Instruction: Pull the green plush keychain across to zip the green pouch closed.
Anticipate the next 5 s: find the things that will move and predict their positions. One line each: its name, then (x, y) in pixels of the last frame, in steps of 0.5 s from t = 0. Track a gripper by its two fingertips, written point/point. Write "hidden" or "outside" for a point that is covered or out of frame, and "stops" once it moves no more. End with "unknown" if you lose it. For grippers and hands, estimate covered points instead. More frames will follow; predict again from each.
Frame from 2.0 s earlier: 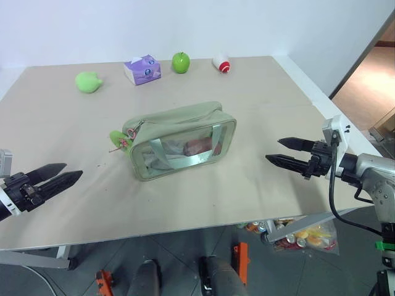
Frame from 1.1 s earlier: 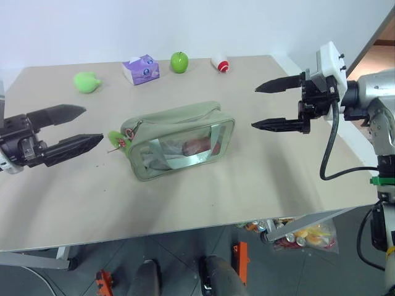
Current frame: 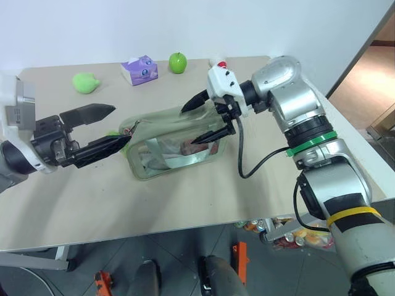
green zippered pouch: (178, 141) (177, 141) (195, 129) (195, 135) (196, 138) stops
green plush keychain: (118, 141) (118, 140) (136, 126) stops
left gripper: (116, 108)/(132, 137) (116, 109)/(133, 138) (121, 110)/(138, 138) (123, 109)/(139, 136) (122, 107)/(139, 132) (125, 107)/(140, 131) (110, 133)/(124, 149) (112, 135)/(126, 151) (109, 136)/(124, 148) (108, 136)/(124, 140) (121, 134)/(137, 134)
right gripper: (181, 112)/(191, 143) (188, 122)/(185, 134) (202, 109)/(199, 119) (201, 117)/(197, 128) (201, 118)/(199, 131) (243, 88)/(250, 110) (262, 104)/(259, 121) (249, 115)/(245, 133) (241, 122)/(235, 136) (238, 129)/(234, 135) (238, 133)/(235, 138)

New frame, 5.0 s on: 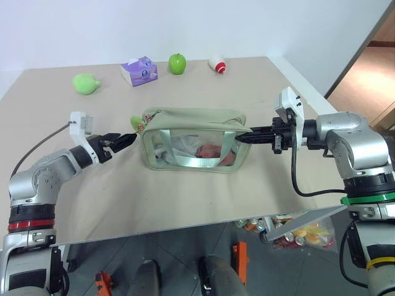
green zippered pouch: (195, 139) (195, 139) (196, 139) (196, 139) (196, 139) (198, 139) (197, 140) (194, 140) (191, 139) (189, 139) (187, 139)
green plush keychain: (139, 125) (139, 124) (140, 121) (157, 115) (186, 105) (212, 97) (213, 105) (195, 108) (187, 109) (188, 112) (187, 113)
left gripper: (121, 134)/(137, 134) (129, 131)/(141, 130) (139, 127)/(143, 128) (158, 117)/(160, 118) (188, 100)/(189, 103) (215, 88)/(215, 92) (217, 96)/(217, 99) (194, 95)/(198, 106) (169, 91)/(177, 107) (145, 80)/(152, 94) (124, 135)/(128, 146)
right gripper: (238, 133)/(235, 138) (238, 133)/(235, 138) (238, 134)/(235, 138) (238, 134)/(235, 138) (238, 135)/(235, 139) (239, 134)/(236, 139) (239, 134)/(236, 139) (236, 134)/(233, 138) (233, 133)/(230, 137) (231, 133)/(228, 138) (228, 134)/(225, 138)

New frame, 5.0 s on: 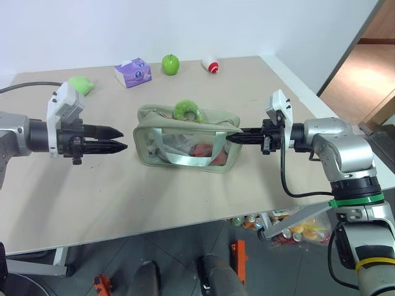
green plush keychain: (187, 113) (187, 113) (189, 115) (191, 116) (191, 117) (192, 117) (193, 117) (192, 118) (192, 119) (191, 108) (193, 110)
left gripper: (124, 135)/(128, 146) (129, 128)/(135, 137) (138, 129)/(142, 136) (145, 133)/(148, 136) (147, 133)/(149, 136) (147, 133)/(148, 136) (148, 134)/(150, 138) stops
right gripper: (228, 134)/(225, 138) (228, 134)/(225, 139) (229, 134)/(226, 139) (229, 134)/(226, 139) (237, 114)/(230, 132) (245, 64)/(236, 86) (207, 81)/(199, 106) (201, 96)/(197, 114) (196, 110)/(194, 113) (221, 75)/(220, 78) (235, 76)/(234, 80)

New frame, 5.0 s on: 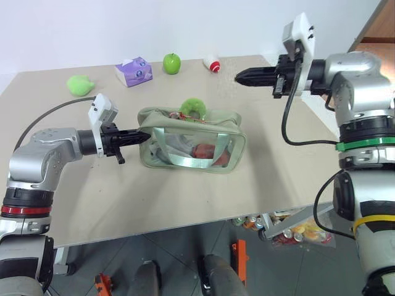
green plush keychain: (193, 110) (196, 112) (196, 112) (197, 112) (197, 112) (230, 93) (271, 124) (269, 150) (249, 172) (261, 171) (256, 171)
right gripper: (235, 76)/(234, 80) (216, 89)/(213, 109) (201, 101)/(199, 119) (200, 103)/(197, 116) (199, 105)/(196, 113) (237, 77)/(232, 85) (277, 111)/(272, 117) (272, 140)/(269, 144) (248, 165)/(247, 169) (262, 163)/(260, 168) (258, 162)/(256, 167)

